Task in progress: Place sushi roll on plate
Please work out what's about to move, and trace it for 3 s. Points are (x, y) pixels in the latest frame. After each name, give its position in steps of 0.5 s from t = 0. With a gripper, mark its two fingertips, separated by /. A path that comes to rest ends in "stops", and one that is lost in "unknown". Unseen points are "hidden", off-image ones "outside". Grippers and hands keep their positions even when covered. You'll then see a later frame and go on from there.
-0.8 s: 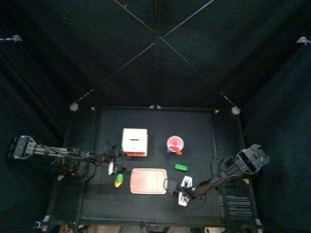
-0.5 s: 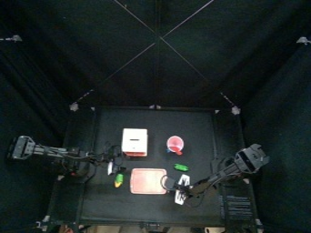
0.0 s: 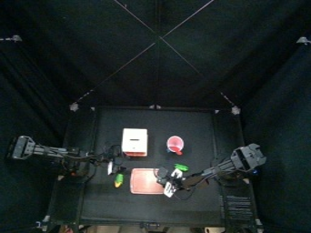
dark sushi roll: (161, 180) (155, 176) (157, 178) (158, 178) (156, 180) stops
robot's right gripper: (162, 187)/(167, 179) (153, 181)/(160, 177) (154, 179)/(161, 181) (154, 182)/(162, 184) (153, 183)/(161, 185) (152, 184)/(161, 186) (151, 186)/(160, 188)

